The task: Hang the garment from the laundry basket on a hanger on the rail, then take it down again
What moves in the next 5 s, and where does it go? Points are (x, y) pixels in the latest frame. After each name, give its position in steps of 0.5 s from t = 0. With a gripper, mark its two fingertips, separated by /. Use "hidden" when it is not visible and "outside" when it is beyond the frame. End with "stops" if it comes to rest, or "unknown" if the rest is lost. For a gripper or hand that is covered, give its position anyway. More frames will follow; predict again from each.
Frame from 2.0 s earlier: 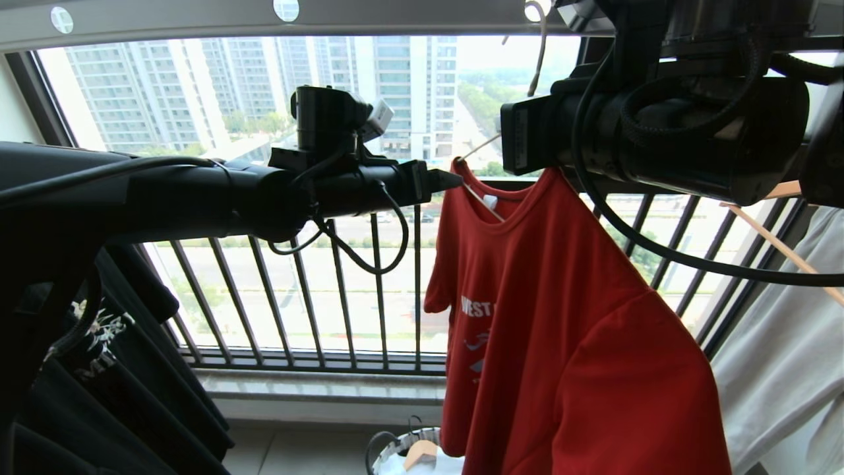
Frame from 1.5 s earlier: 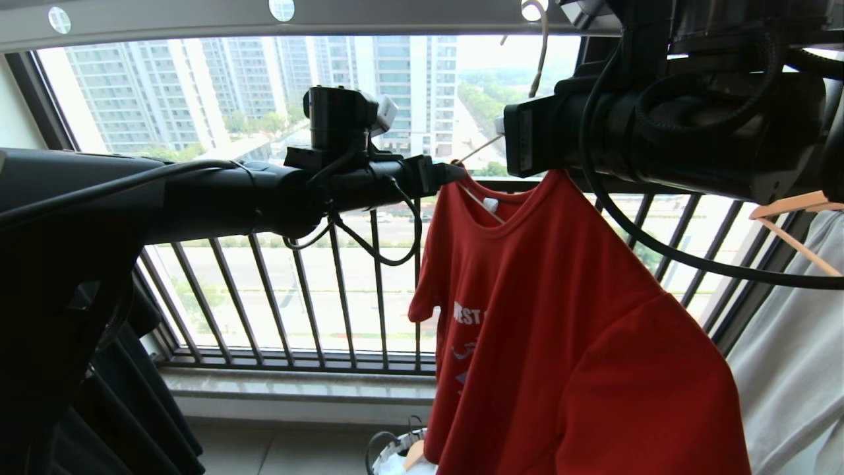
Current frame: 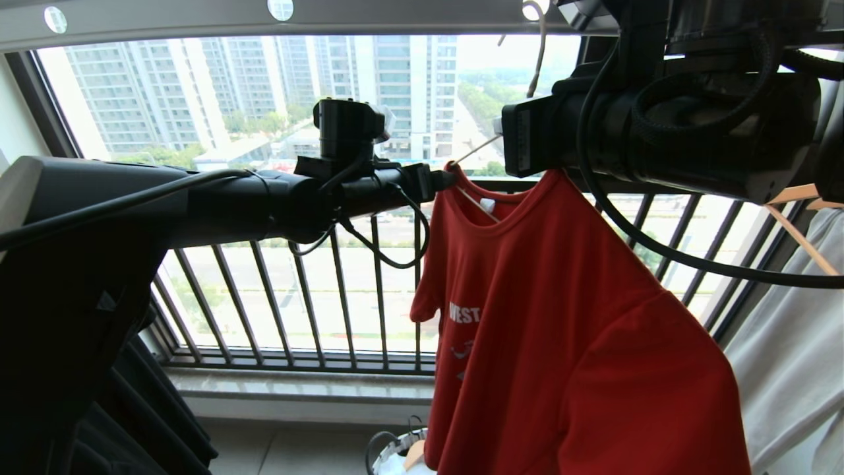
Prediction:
red printed T-shirt: (576, 343) (579, 343) (582, 343) (568, 341) (555, 339) (540, 334) (517, 316) (508, 310) (523, 323) stops
white wire hanger: (538, 164) (539, 164) (541, 164) (534, 165) (528, 167) (524, 167) stops
robot's left gripper: (405, 185)/(457, 175) (405, 185)/(457, 173) (411, 185)/(450, 177) (429, 181)/(430, 181) (430, 160)/(432, 160) (452, 145)/(454, 144) (453, 125)/(456, 124) (455, 143)/(458, 142) (456, 151)/(458, 150) (457, 151)/(460, 150) (440, 165)/(473, 156)
robot's right gripper: (500, 120)/(506, 119) (500, 121)/(505, 120) (500, 121)/(505, 120) (500, 123)/(504, 122) (492, 130)/(497, 128) (487, 130)/(491, 129) (487, 130)/(491, 129) (487, 133)/(491, 131) stops

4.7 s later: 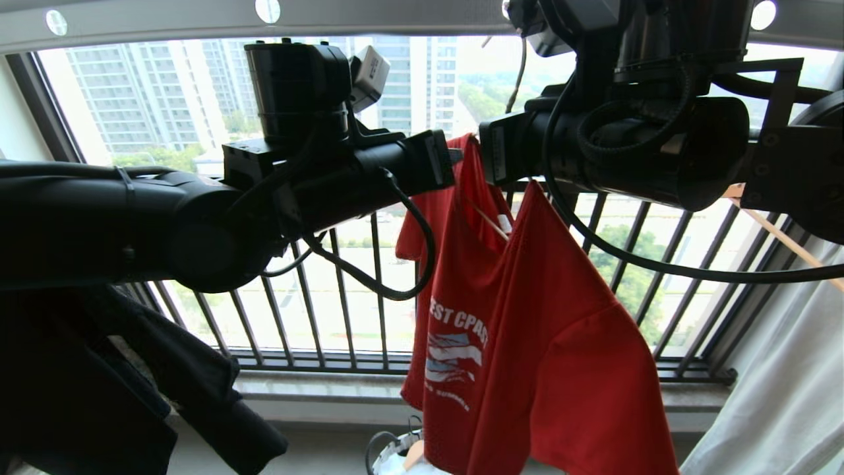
robot's left gripper: (453, 154)/(464, 151) (421, 179)/(468, 168) (410, 230)/(440, 229) (449, 246)/(451, 246) (467, 234)/(491, 234) (482, 215)/(518, 221) (496, 223)/(534, 233) (516, 226)/(534, 230) (524, 238)/(525, 238) (539, 247)/(540, 248) (540, 236)/(543, 237)

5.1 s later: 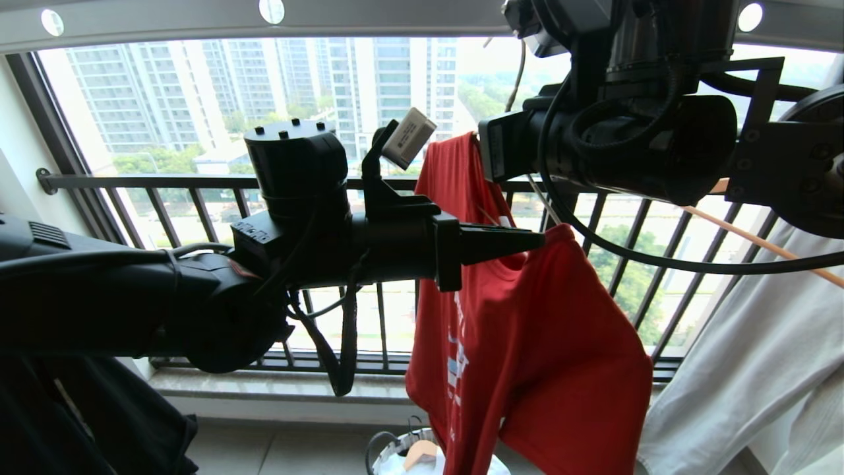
red printed T-shirt: (526, 330) (531, 330) (532, 331) (530, 333) (529, 326) (525, 324) (521, 326) (525, 330) (531, 334) (536, 338) (543, 335)
robot's left gripper: (531, 231)/(542, 234) (468, 199)/(502, 200) (430, 167)/(480, 167) (422, 168)/(479, 174) (438, 169)/(459, 171) (443, 145)/(446, 145) (430, 162)/(432, 162) (424, 167)/(429, 167) (404, 185)/(441, 187) (396, 207)/(449, 206) (376, 206)/(386, 206)
robot's right gripper: (483, 136)/(487, 135) (484, 136)/(488, 135) (485, 135)/(489, 134) (485, 135)/(489, 134) (485, 135)/(489, 134) (486, 136)/(490, 135) (486, 135)/(490, 134) (487, 135)/(491, 134) (489, 135)/(493, 133) (494, 137)/(498, 136) (503, 140)/(507, 139)

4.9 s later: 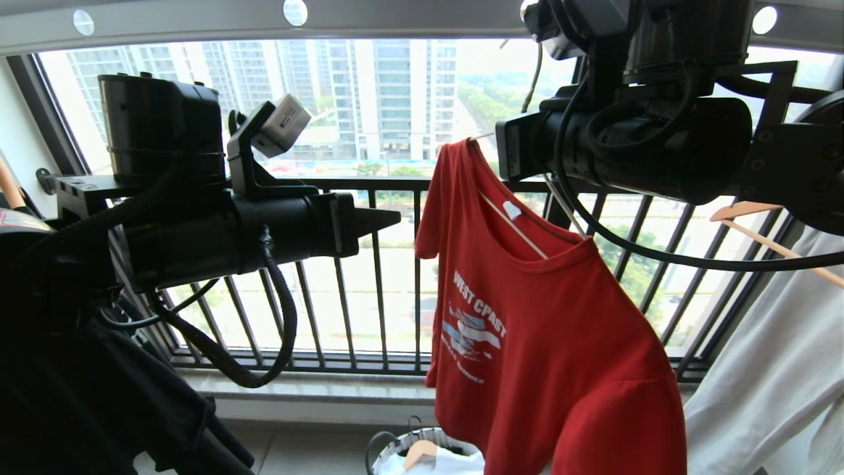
red printed T-shirt: (543, 336) (542, 327) (592, 342) (586, 343) (538, 321) (558, 343) (548, 326) (537, 309) (581, 328) (580, 340) (547, 339)
white wire hanger: (530, 169) (537, 168) (570, 171) (570, 171) (541, 168) (543, 174) (539, 168) (536, 161) (565, 166) (564, 171) (541, 174)
robot's left gripper: (373, 214)/(397, 212) (370, 194)/(373, 194) (370, 205)/(372, 204) (348, 236)/(351, 236) (183, 264)/(186, 263) outside outside outside outside stops
robot's right gripper: (502, 139)/(506, 138) (496, 163)/(539, 149) (609, 173)/(684, 147) outside outside outside outside outside outside stops

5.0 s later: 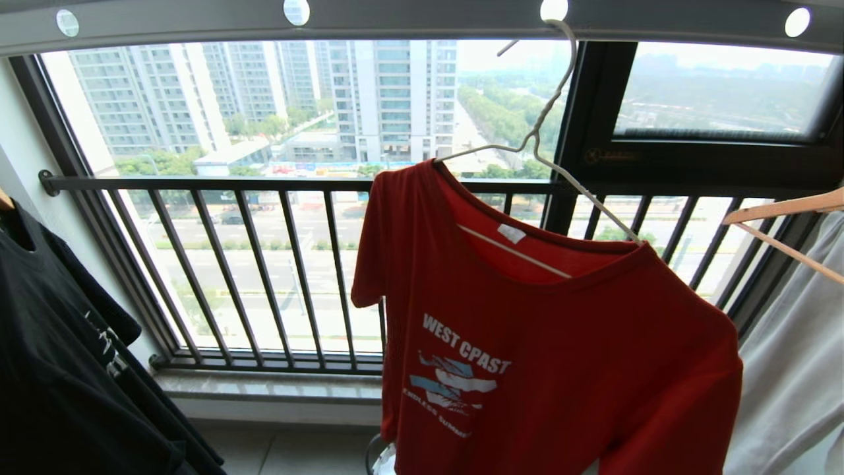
red printed T-shirt: (547, 339) (572, 339) (563, 332) (574, 333) (584, 335) (579, 341) (561, 339) (564, 339) (565, 335) (564, 331) (580, 337)
white wire hanger: (541, 174) (547, 170) (543, 168) (554, 168) (563, 169) (559, 173) (543, 173) (540, 173) (543, 170) (547, 168) (559, 173)
robot's right gripper: outside outside outside outside outside outside outside outside outside (736, 199)/(738, 198) (618, 157)/(655, 138)

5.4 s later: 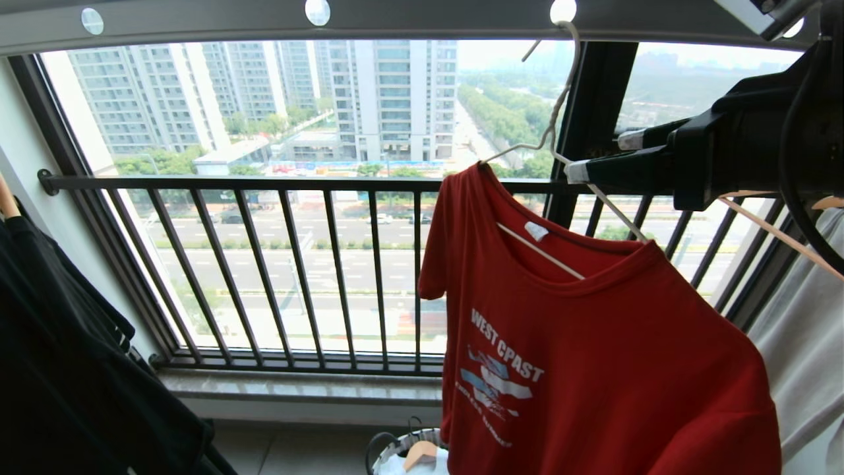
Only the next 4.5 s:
red printed T-shirt: (591, 343) (569, 333) (560, 330) (553, 326) (553, 322) (573, 320) (603, 327) (619, 335) (626, 338) (633, 348)
white wire hanger: (564, 177) (550, 171) (544, 167) (547, 165) (553, 161) (565, 155) (578, 153) (589, 149) (619, 145) (649, 161)
robot's right gripper: (571, 167)/(622, 140) (528, 158)/(593, 132) (513, 157)/(583, 132) (509, 156)/(556, 137) (536, 144)/(537, 143) (541, 131)/(543, 131) (547, 116)/(549, 115) (537, 123)/(539, 122) (573, 75)/(575, 74) (603, 151)/(605, 150)

